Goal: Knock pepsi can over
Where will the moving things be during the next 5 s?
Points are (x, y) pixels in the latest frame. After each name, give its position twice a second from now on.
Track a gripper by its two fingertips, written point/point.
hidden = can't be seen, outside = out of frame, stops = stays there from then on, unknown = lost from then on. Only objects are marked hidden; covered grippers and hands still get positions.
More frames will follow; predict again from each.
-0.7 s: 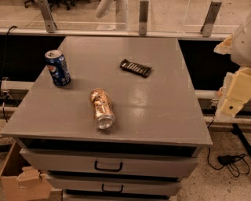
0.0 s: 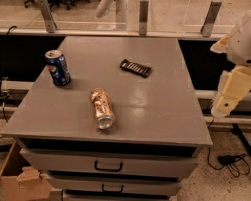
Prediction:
blue Pepsi can: (58, 68) (58, 68) (58, 68) (58, 68) (58, 68) (58, 68) (58, 68) (58, 68) (57, 68) (70, 55) (89, 41)
robot gripper: (217, 115)/(211, 49) (190, 105)/(184, 44) (164, 94)/(158, 39) (137, 86)/(133, 36) (109, 82)/(111, 39) (83, 79)/(91, 43) (64, 80)/(76, 50) (53, 77)/(64, 58) (50, 72)/(56, 63) (64, 60)/(69, 52) (84, 48)/(87, 40)

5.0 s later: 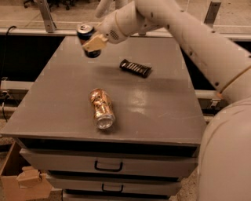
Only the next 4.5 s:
blue Pepsi can: (89, 41) (105, 46) (110, 56) (106, 67) (98, 73) (101, 78) (104, 82) (103, 81) (102, 80) (101, 80)
robot gripper: (84, 48)/(87, 40) (104, 55)/(103, 46) (111, 66)/(108, 56) (110, 76)/(105, 64) (103, 82)/(96, 69) (108, 87)/(93, 61) (112, 91)/(90, 54) (133, 76)/(124, 35) (154, 61)/(157, 15) (168, 50)/(180, 2)

